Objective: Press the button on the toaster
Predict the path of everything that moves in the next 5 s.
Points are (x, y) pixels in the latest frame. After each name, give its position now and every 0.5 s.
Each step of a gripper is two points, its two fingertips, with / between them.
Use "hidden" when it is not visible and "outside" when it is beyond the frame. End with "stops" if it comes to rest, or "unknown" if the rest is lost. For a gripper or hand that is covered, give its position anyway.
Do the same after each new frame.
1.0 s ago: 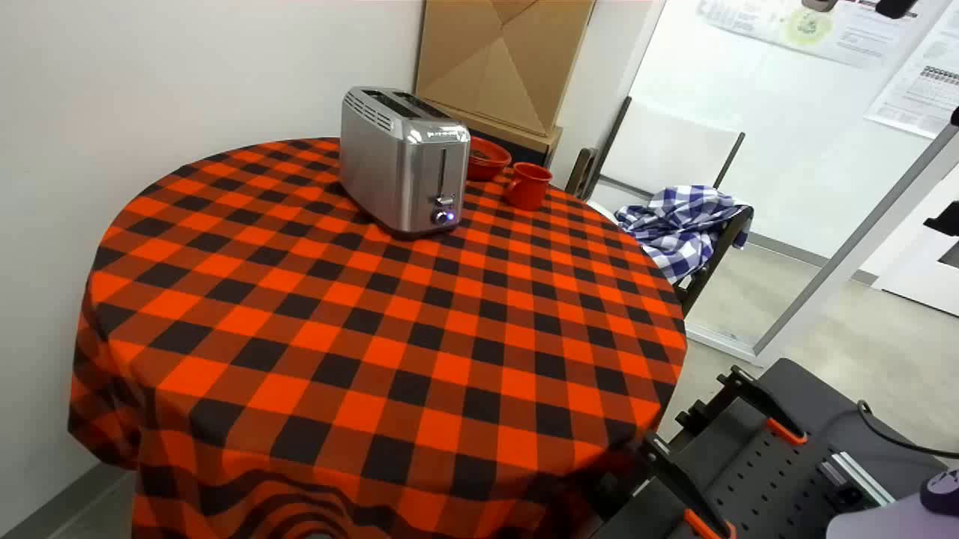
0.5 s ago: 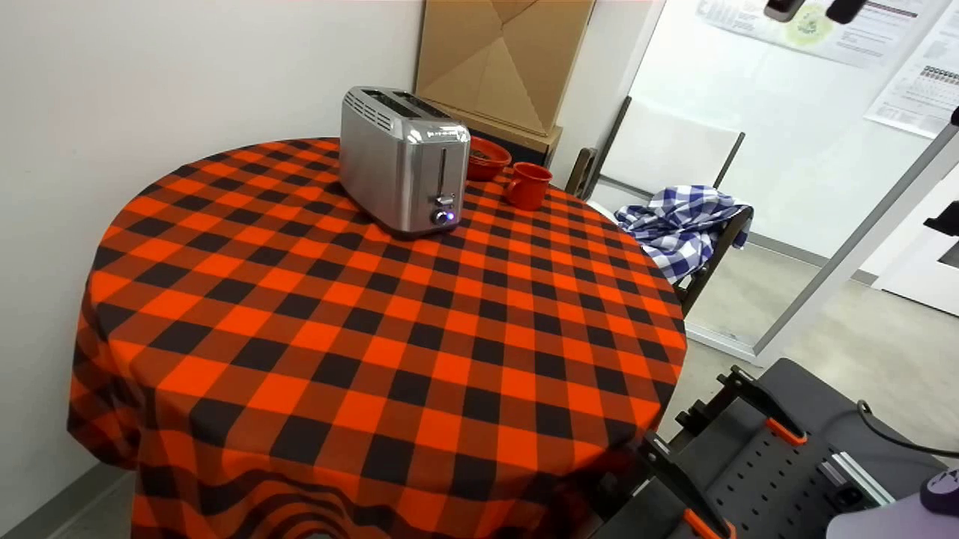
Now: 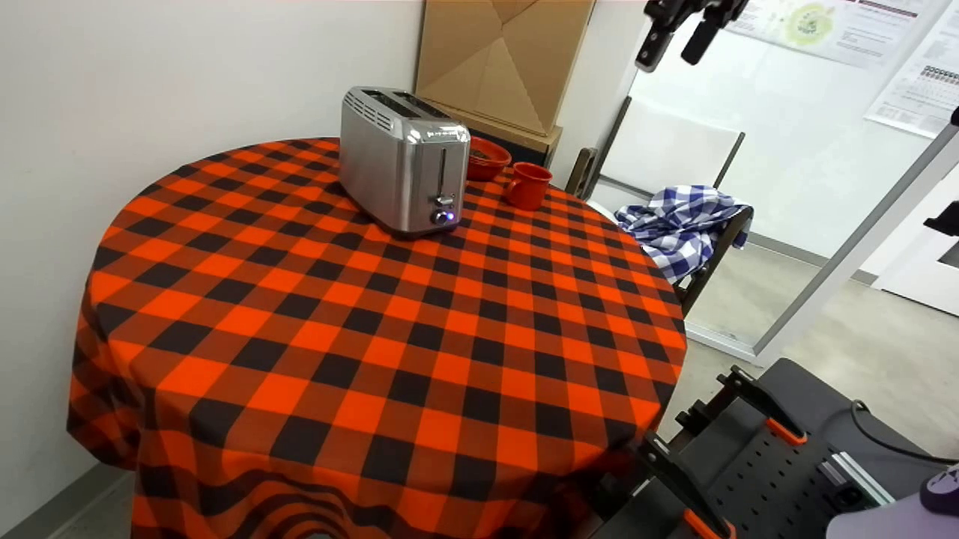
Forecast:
toaster lever: (445, 201) (445, 201) (445, 201) (445, 201) (445, 201) (445, 201) (445, 201) (445, 201) (444, 201) (450, 162) (450, 162)
gripper: (687, 59)/(644, 67) (607, 113)/(571, 126) (560, 141)/(529, 159) (530, 159)/(503, 185) (511, 182)/(485, 208) (503, 190)/(478, 215) (492, 191)/(467, 215) (481, 196)/(457, 221) (479, 196)/(453, 220) (479, 198)/(451, 220) (468, 232)/(446, 254)

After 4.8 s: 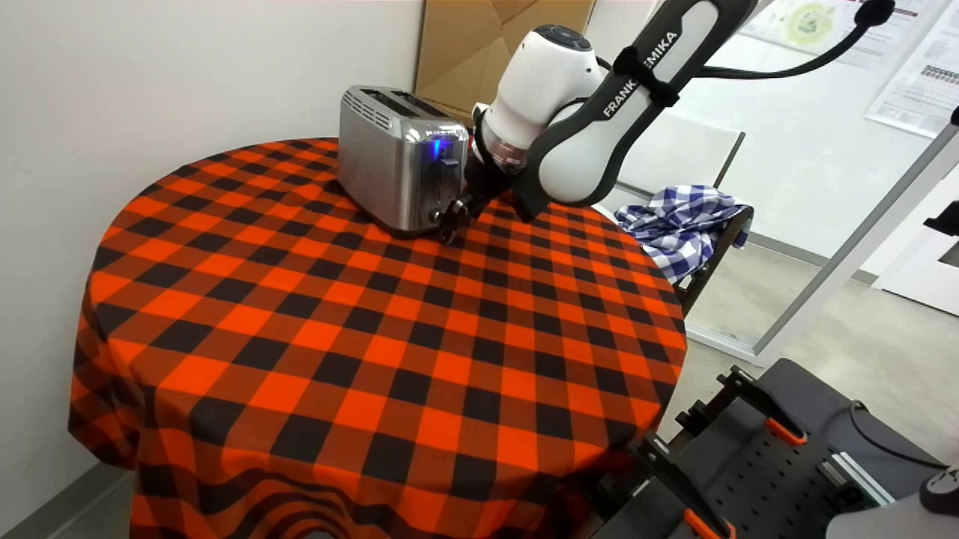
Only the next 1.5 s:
gripper: (472, 215)/(446, 237) (489, 234)/(474, 249) (543, 186)/(527, 184) (613, 133)/(595, 125)

